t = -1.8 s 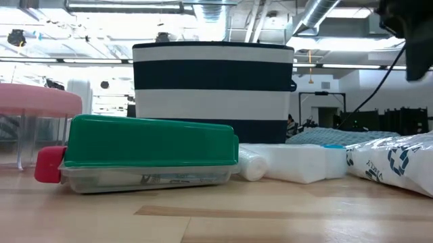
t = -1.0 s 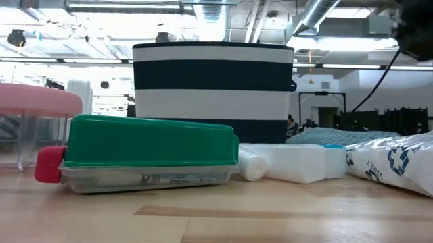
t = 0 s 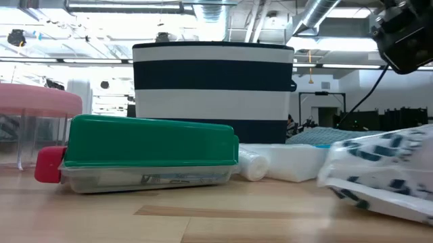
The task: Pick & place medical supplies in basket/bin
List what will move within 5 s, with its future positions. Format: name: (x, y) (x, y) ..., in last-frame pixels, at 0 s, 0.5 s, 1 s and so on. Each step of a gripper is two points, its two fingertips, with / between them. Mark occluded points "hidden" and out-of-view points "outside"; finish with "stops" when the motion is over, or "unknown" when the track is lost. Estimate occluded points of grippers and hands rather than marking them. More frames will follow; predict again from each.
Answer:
white plastic package with dark logos: (396, 173) (372, 171) (372, 171) (373, 173) (360, 171) (362, 172) (362, 171) (361, 170) (362, 173) (354, 135) (344, 86)
green-lidded case with red latches: (143, 154) (143, 154) (143, 154) (143, 154) (143, 154) (143, 154) (143, 154) (143, 154) (143, 154) (139, 154) (132, 154)
white container with blue top: (284, 161) (267, 161) (267, 161) (267, 161) (260, 160) (260, 160) (260, 160) (260, 160) (260, 160) (254, 159) (245, 159)
robot's right gripper: outside outside outside outside outside outside outside (411, 67)/outside (408, 144)/outside outside outside

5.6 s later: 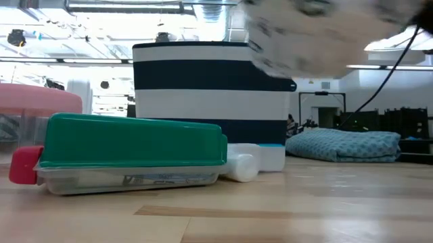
white plastic package with dark logos: (332, 28) hidden hidden (233, 34) hidden hidden hidden hidden hidden hidden hidden
robot's right gripper: (361, 25)/(361, 25) outside outside (243, 52)/(243, 52) (248, 101)/(248, 101) (253, 114)/(253, 114) (251, 112)/(251, 113) (251, 112)/(252, 113) (250, 112)/(252, 113) (250, 112)/(252, 113) (241, 111)/(244, 112)

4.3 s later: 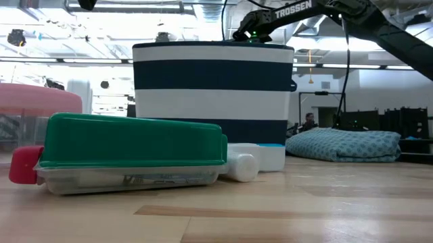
robot's right gripper: (250, 112)/(252, 113) (247, 111)/(250, 113) (239, 110)/(242, 111) (239, 102)/(242, 103) (243, 73)/(247, 76) (251, 8)/(256, 17) outside (231, 7)/(244, 24) (223, 85)/(248, 95) (213, 100)/(242, 107) (208, 106)/(235, 112)

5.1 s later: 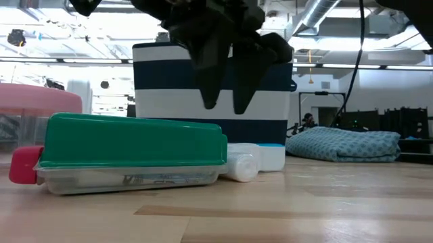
white gauze roll: (235, 166) (235, 166) (235, 166) (228, 164) (221, 162) (219, 162) (219, 164) (217, 163) (219, 162) (227, 161) (242, 101)
green-lidded case with red latches: (125, 154) (125, 154) (125, 154) (112, 154) (99, 153) (90, 153) (88, 153) (82, 153) (77, 153) stops
robot's right gripper: (214, 105)/(240, 112) (245, 112)/(267, 117) (229, 150)/(252, 149) (220, 158)/(241, 155) (223, 176)/(243, 170) (234, 195)/(245, 190) (238, 179)/(252, 176) (206, 147)/(234, 153) (207, 159)/(232, 159) (229, 176)/(239, 174) (246, 110)/(249, 111)

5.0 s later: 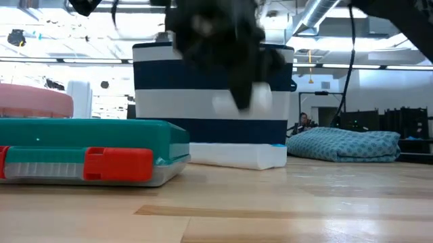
white gauze roll: (242, 101) (232, 7) (235, 3) hidden hidden hidden hidden hidden hidden hidden hidden
robot's right gripper: (246, 110)/(249, 111) (217, 18)/(219, 19) (224, 13)/(226, 15) (207, 58)/(209, 59) (204, 90)/(205, 91) (204, 89)/(205, 90) (204, 89)/(205, 91) (204, 89)/(205, 91) (204, 90)/(205, 91) (208, 95)/(210, 96) (208, 95)/(209, 96)

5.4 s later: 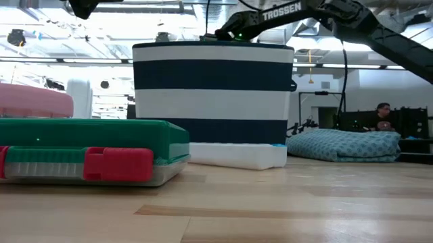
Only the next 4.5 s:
robot's left gripper: outside outside outside outside outside outside (122, 1)/outside (99, 18)/outside (78, 11)/outside (81, 40)/(72, 15)
robot's right gripper: (207, 113)/(208, 114) (207, 114)/(210, 116) (206, 113)/(212, 117) (206, 113)/(212, 117) (213, 98)/(218, 104) (218, 45)/(224, 54) outside outside outside outside

